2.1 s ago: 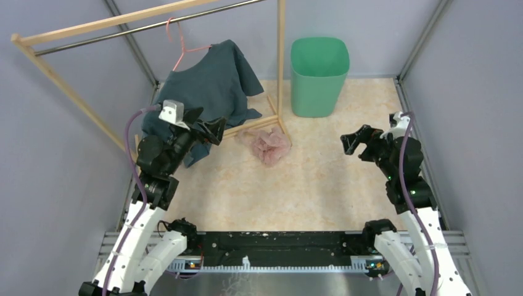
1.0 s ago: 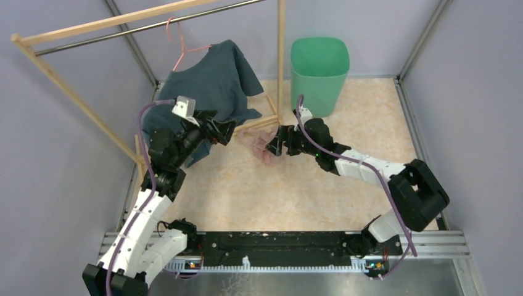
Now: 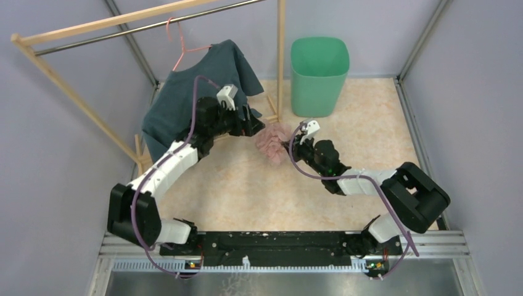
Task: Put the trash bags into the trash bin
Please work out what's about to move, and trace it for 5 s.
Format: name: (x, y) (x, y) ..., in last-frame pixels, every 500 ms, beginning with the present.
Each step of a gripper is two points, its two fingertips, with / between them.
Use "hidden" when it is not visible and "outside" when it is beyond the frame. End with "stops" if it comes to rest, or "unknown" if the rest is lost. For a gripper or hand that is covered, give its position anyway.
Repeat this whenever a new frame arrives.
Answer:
pink plastic trash bag: (274, 142) (277, 141) (273, 140) (266, 138) (248, 136) (270, 143) (269, 150) (272, 154) (281, 153) stops
robot's left gripper: (246, 123)/(263, 125) (243, 132)/(260, 130) (241, 127)/(255, 124) (249, 126)/(249, 126) (257, 123)/(257, 123) (266, 130)/(266, 130) (277, 140)/(277, 140) (279, 146)/(279, 146) (264, 132)/(264, 132) stops
robot's right gripper: (283, 142)/(283, 142) (288, 142)/(288, 142) (286, 140)/(286, 140) (284, 143)/(292, 139) (286, 150)/(304, 147) (281, 158)/(297, 156) (287, 155)/(301, 155) (289, 155)/(292, 155) (312, 148)/(312, 148) (321, 157)/(321, 157) (312, 158)/(318, 156)

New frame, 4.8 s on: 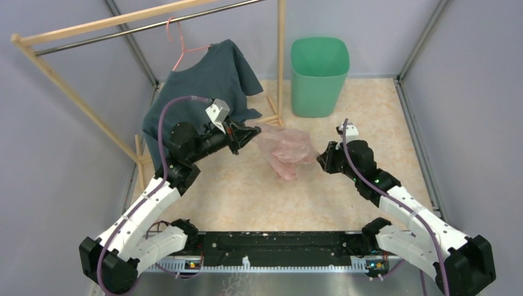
pink plastic trash bag: (287, 151) (279, 155) (268, 159) (263, 161) (264, 165) (273, 170) (277, 167) (276, 168) (275, 168) (289, 169) (292, 167)
robot's left gripper: (261, 129)/(261, 129) (265, 133)/(265, 133) (267, 138)/(267, 138) (263, 130)/(263, 130) (279, 137)/(279, 137) (300, 168)/(311, 175) (265, 169)/(283, 179) (249, 168)/(263, 170) (256, 163)/(260, 163) (277, 168)/(277, 168) (263, 156)/(281, 166)
robot's right gripper: (318, 157)/(320, 157) (305, 164)/(324, 159) (284, 171)/(296, 159) (287, 156)/(287, 156) (289, 156)/(290, 155) (317, 164)/(337, 165) (313, 162)/(332, 160) (309, 162)/(328, 153) (300, 163)/(319, 150) (326, 156)/(326, 156) (333, 160)/(333, 160)

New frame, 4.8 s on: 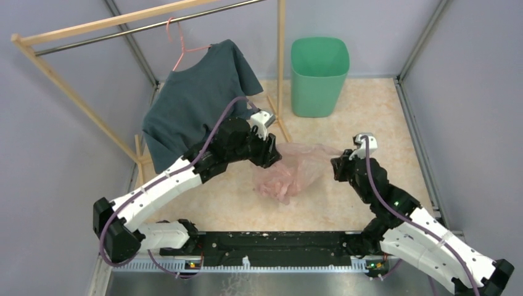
pink plastic trash bag: (292, 169) (293, 164) (293, 163) (294, 160) (297, 108) (302, 78) (305, 98) (298, 120) (299, 138) (295, 163) (281, 162)
robot's left gripper: (272, 151)/(281, 157) (257, 178)/(273, 188) (260, 175)/(276, 185) (266, 181)/(268, 182) (279, 99)/(280, 100) (247, 189)/(247, 189) (204, 114)/(204, 114) (253, 166)/(253, 166) (251, 170)/(251, 170) (239, 146)/(239, 146) (234, 162)/(234, 162)
robot's right gripper: (332, 159)/(332, 159) (333, 160)/(333, 160) (330, 162)/(330, 162) (330, 163)/(330, 163) (339, 102)/(339, 102) (323, 185)/(323, 185) (389, 113)/(389, 113) (322, 156)/(322, 156) (316, 173)/(316, 173) (338, 140)/(338, 140) (331, 158)/(331, 158)

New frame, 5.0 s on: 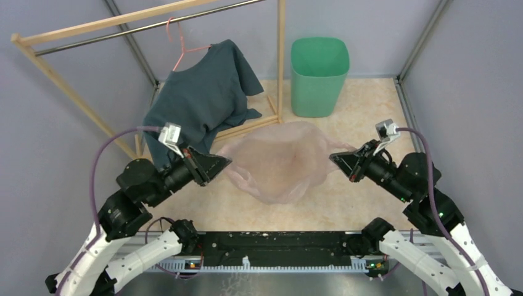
pink plastic trash bag: (282, 160) (269, 177) (263, 166) (261, 157) (263, 156) (264, 161) (265, 160) (267, 159) (269, 158) (267, 157) (263, 156)
green trash bin: (319, 76) (319, 76) (319, 76) (319, 76) (319, 76) (319, 76) (319, 76) (323, 84) (324, 114) (324, 122) (324, 122)
robot's left gripper: (233, 158)/(233, 158) (243, 171)/(243, 171) (235, 159)/(235, 159) (241, 148)/(241, 148) (238, 158)/(238, 158) (246, 166)/(246, 166) (246, 166)/(246, 166) (245, 166)/(245, 166) (244, 167)/(244, 167) (241, 166)/(241, 166) (235, 163)/(235, 163)
robot's right gripper: (330, 155)/(330, 155) (303, 175)/(303, 175) (297, 163)/(297, 163) (278, 143)/(283, 141) (296, 108)/(319, 103) (336, 64)/(360, 69) (342, 66)/(349, 68) (351, 84)/(351, 84) (353, 124)/(353, 124) (345, 116)/(365, 115) (309, 142)/(324, 134)

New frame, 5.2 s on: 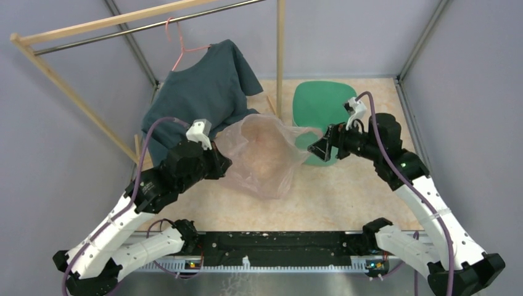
pink plastic trash bag: (261, 155) (255, 155) (253, 151) (245, 150) (260, 82) (292, 59) (341, 87) (336, 91) (343, 96) (337, 107) (337, 105)
robot's left gripper: (230, 161)/(230, 161) (238, 157)/(238, 157) (250, 149)/(250, 149) (219, 150)/(239, 152) (178, 146)/(198, 148) (218, 105)/(244, 109) (258, 83)/(284, 88) (265, 70)/(287, 77) (318, 99)/(331, 105) (312, 112)/(330, 120) (295, 94)/(316, 105)
robot's right gripper: (308, 147)/(325, 141) (262, 168)/(273, 152) (237, 179)/(260, 162) (257, 146)/(257, 146) (291, 51)/(291, 51) (353, 63)/(353, 63) (396, 59)/(396, 59) (357, 64)/(357, 64) (348, 53)/(348, 53) (329, 81)/(329, 81) (328, 69)/(328, 69)

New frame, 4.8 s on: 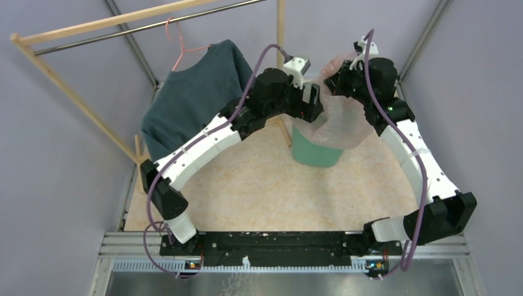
pink plastic trash bag: (335, 109) (339, 100) (336, 97) (332, 96) (334, 95) (336, 97) (331, 110) (323, 125) (318, 132) (315, 133) (316, 128)
green trash bin: (324, 123) (324, 123) (324, 123) (324, 123) (324, 123) (323, 123) (326, 127) (326, 131) (320, 140) (316, 146) (316, 146)
robot's left gripper: (299, 98)/(322, 108) (313, 103)/(329, 117) (314, 100)/(320, 101) (298, 94)/(319, 104) (282, 97)/(290, 98) (319, 111)/(321, 111) (287, 108)/(308, 115) (261, 112)/(284, 121) (252, 126)/(274, 133) (280, 128)/(297, 136) (302, 121)/(316, 122)
robot's right gripper: (326, 80)/(326, 80) (329, 58)/(329, 58) (325, 64)/(325, 64) (330, 88)/(330, 88) (332, 87)/(332, 87) (324, 92)/(324, 92) (314, 111)/(314, 111) (310, 144)/(310, 144) (291, 162)/(291, 162) (314, 131)/(314, 131) (311, 131)/(311, 131)

